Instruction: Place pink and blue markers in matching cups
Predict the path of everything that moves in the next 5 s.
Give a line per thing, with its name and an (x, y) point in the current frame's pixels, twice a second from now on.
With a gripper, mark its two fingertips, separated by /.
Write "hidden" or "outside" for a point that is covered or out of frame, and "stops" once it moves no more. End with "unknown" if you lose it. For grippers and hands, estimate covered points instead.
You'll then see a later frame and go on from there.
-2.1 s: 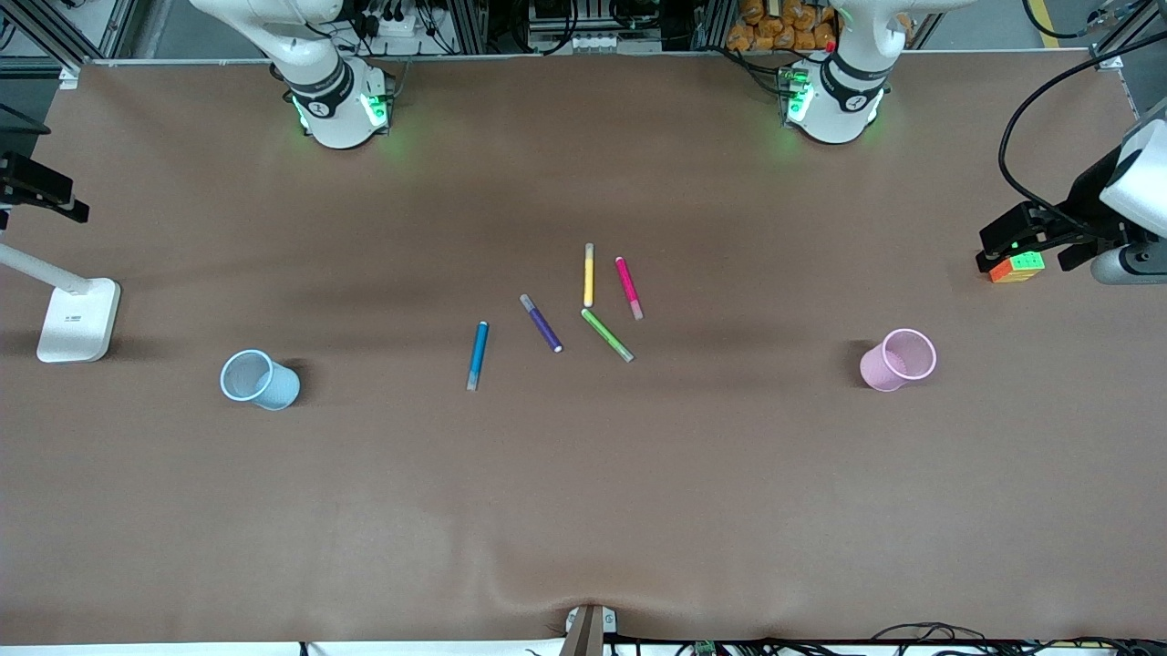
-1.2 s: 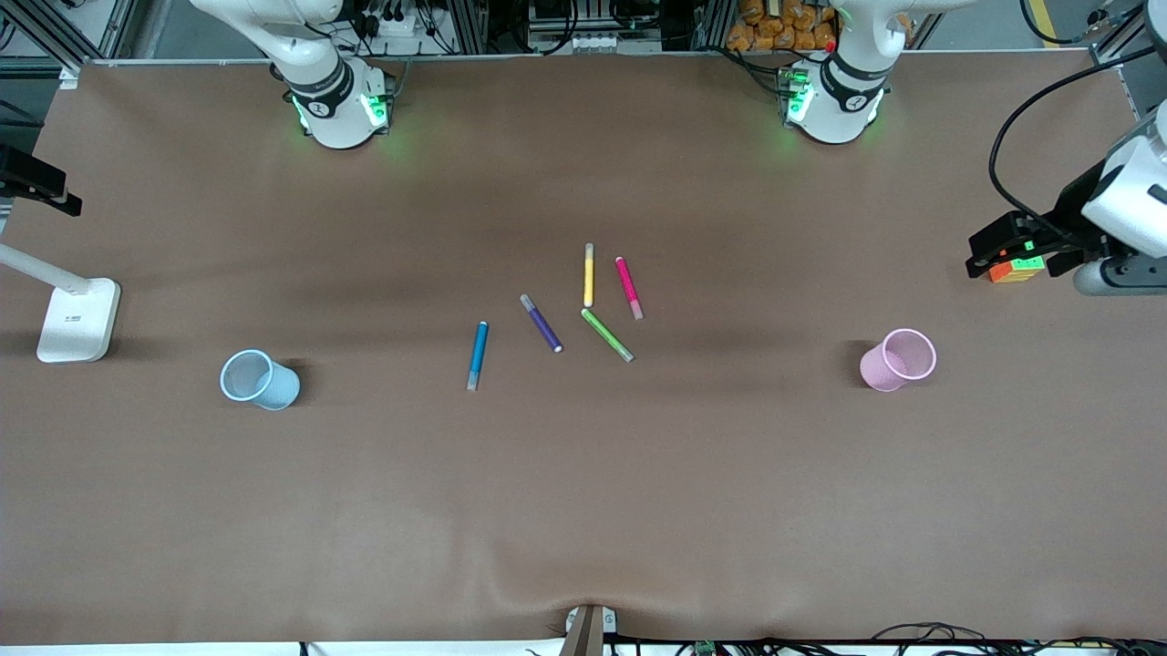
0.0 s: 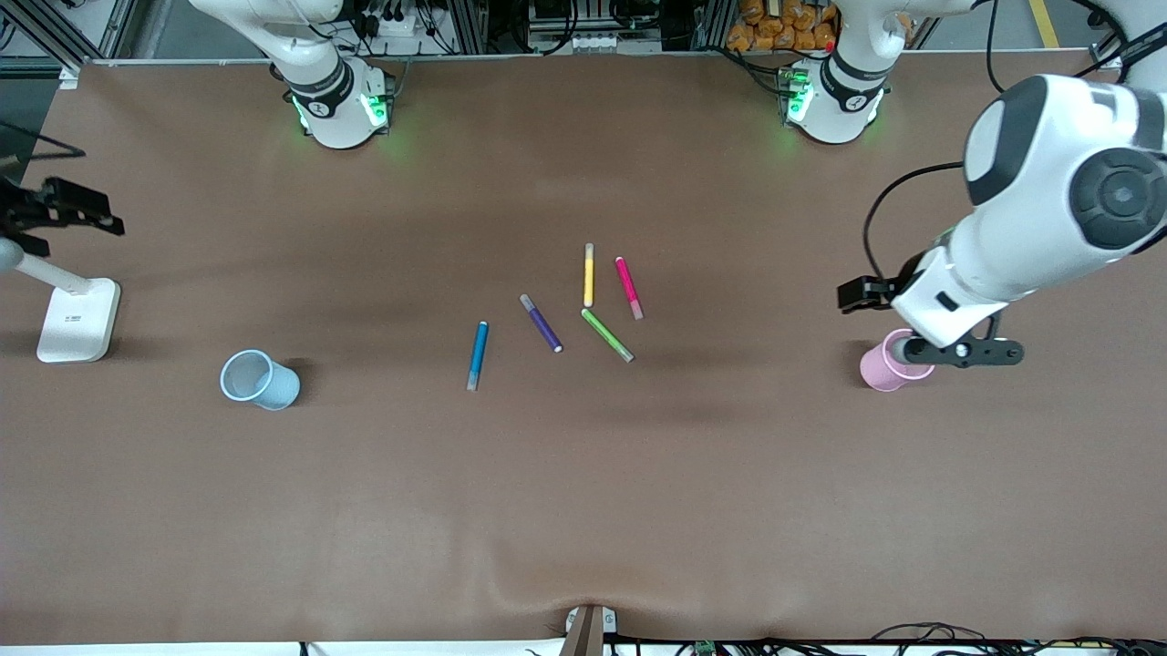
pink marker: (629, 288) (629, 288) (629, 288) (629, 288) (629, 288) (629, 288) hidden hidden (629, 288) (632, 290) (659, 301)
robot's left gripper: (850, 309)/(915, 310) (797, 313)/(856, 311) (706, 298)/(763, 294) (670, 320)/(722, 311) (637, 313)/(683, 299) (632, 321)/(669, 309) (626, 319)/(658, 306) (630, 318)/(656, 306) (634, 316)/(647, 310) (638, 317)/(646, 314) (666, 331)/(674, 326)
robot's right gripper: (50, 248)/(120, 227) (115, 305)/(177, 283) (167, 320)/(225, 296) (190, 324)/(247, 301) (225, 330)/(283, 311) (274, 347)/(328, 326) (315, 364)/(367, 345) (383, 368)/(434, 355) (434, 370)/(484, 364) (447, 379)/(495, 373) (447, 380)/(494, 375)

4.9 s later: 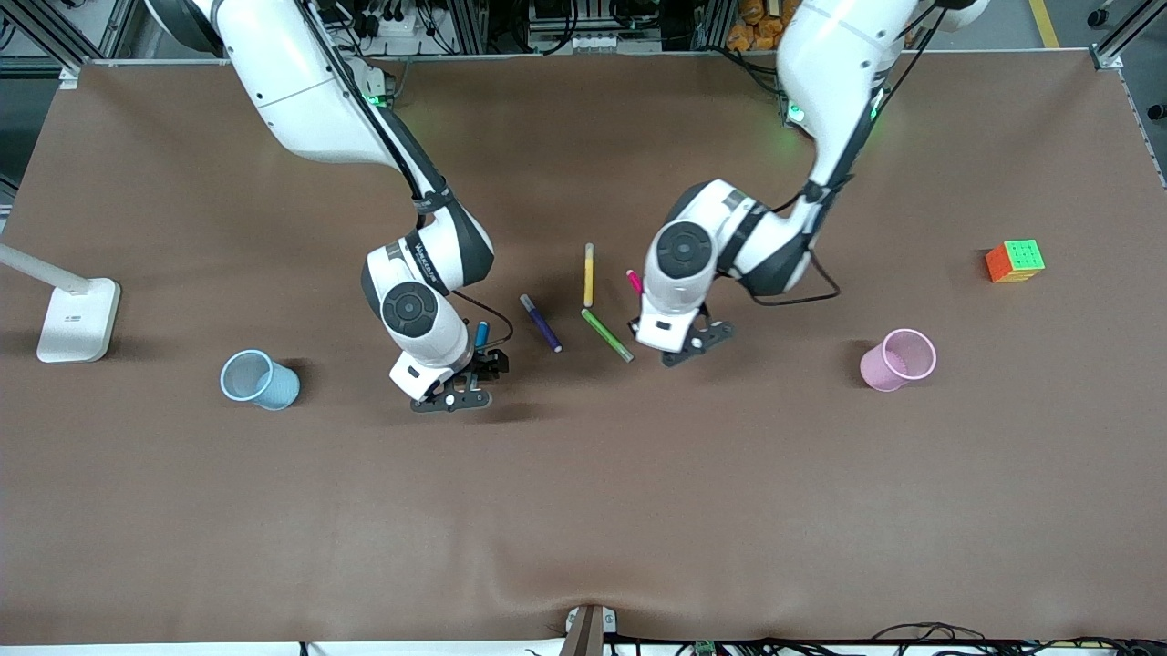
pink marker: (649, 299) (710, 310) hidden hidden hidden hidden hidden hidden hidden hidden hidden
blue marker: (478, 355) (478, 355) hidden hidden hidden hidden (242, 373) (235, 374) (237, 374) (240, 374) (246, 376)
robot's left gripper: (659, 328)/(667, 324) (723, 346)/(731, 341) (806, 370)/(816, 366) (909, 390)/(920, 384) (966, 412)/(978, 407) (953, 413)/(964, 408) (940, 400)/(949, 394) (937, 392)/(946, 385) (925, 396)/(959, 375) (897, 405)/(949, 374) (898, 399)/(956, 371)
robot's right gripper: (447, 379)/(494, 374) (449, 382)/(495, 377) (462, 383)/(480, 381) (453, 390)/(462, 389) (349, 394)/(358, 390) (275, 394)/(283, 387) (255, 392)/(260, 383) (238, 376)/(242, 366) (240, 374)/(243, 363) (248, 373)/(251, 363) (250, 375)/(252, 364)

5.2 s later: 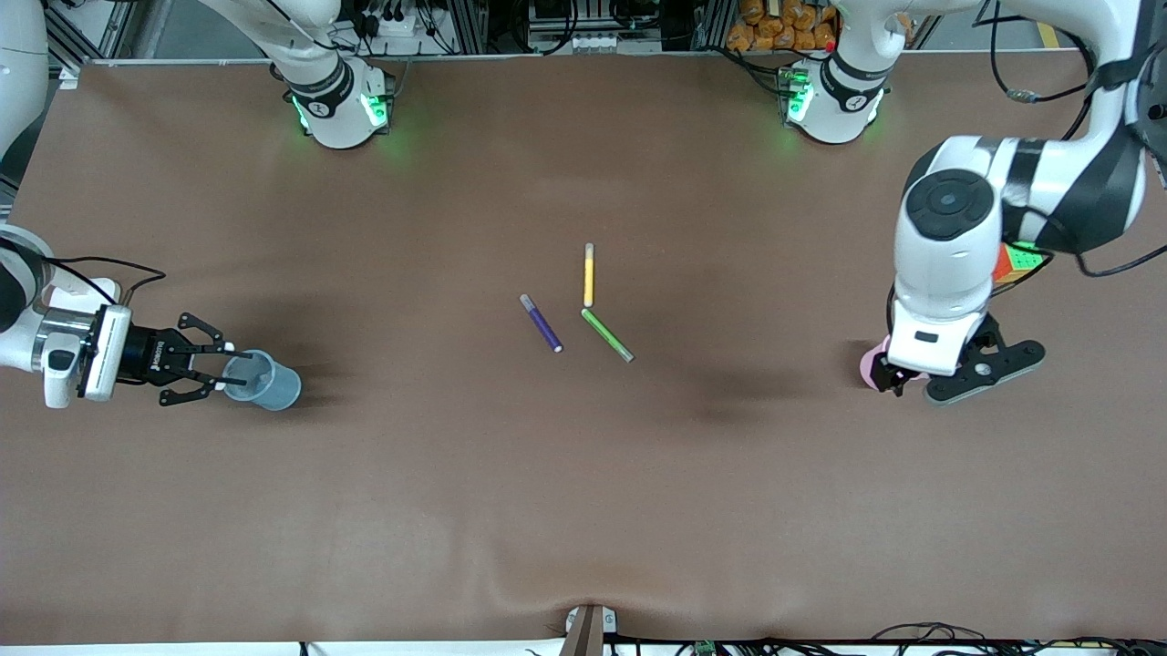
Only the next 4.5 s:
robot's left gripper: (902, 390)/(963, 363) (915, 348)/(982, 330) (901, 300)/(969, 295) (916, 267)/(985, 264) (931, 267)/(1000, 264) (948, 269)/(1016, 266) (1000, 269)/(1072, 263) (1020, 255)/(1092, 248) stops
robot's right gripper: (248, 381)/(253, 358) (218, 395)/(232, 339) (192, 385)/(213, 328) (183, 367)/(216, 311) (165, 332)/(222, 288) (91, 283)/(167, 259) (54, 224)/(133, 219) (60, 211)/(132, 214) (50, 210)/(122, 214) (50, 214)/(122, 217)

